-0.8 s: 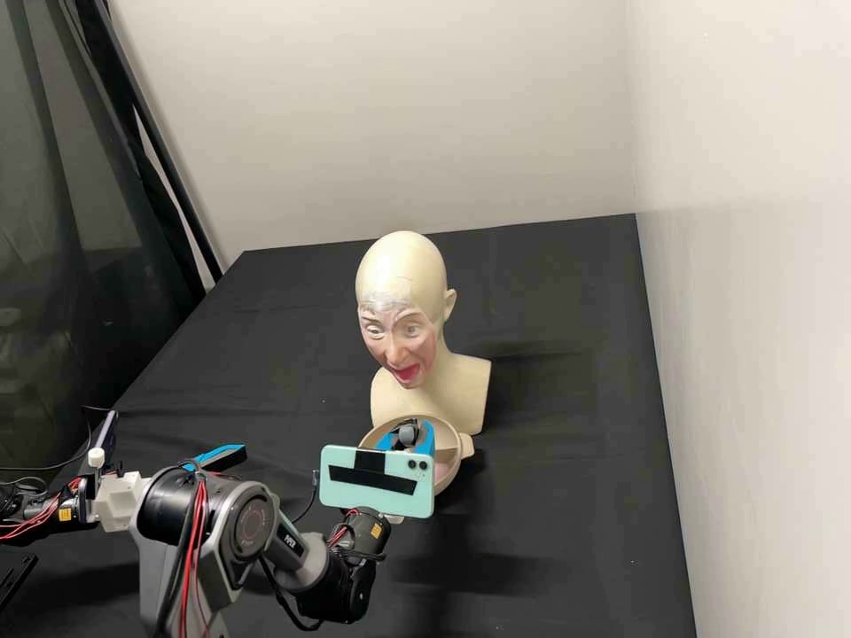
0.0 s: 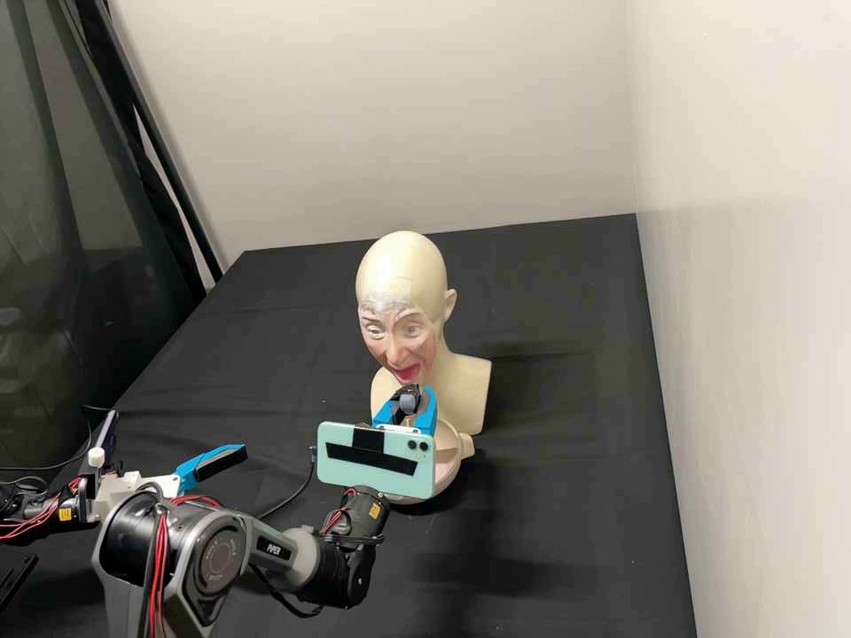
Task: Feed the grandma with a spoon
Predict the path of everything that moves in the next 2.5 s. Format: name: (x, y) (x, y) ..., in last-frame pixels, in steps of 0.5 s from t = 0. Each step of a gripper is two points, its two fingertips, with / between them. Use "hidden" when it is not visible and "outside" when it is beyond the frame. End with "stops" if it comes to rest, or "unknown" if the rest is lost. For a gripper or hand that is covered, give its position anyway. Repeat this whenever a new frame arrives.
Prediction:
spoon with grey handle: (410, 400) (401, 385) (396, 369) (393, 365) stops
right gripper: (403, 389)/(423, 389) (394, 373)/(415, 372) (391, 358)/(411, 357) (388, 354)/(408, 352) stops

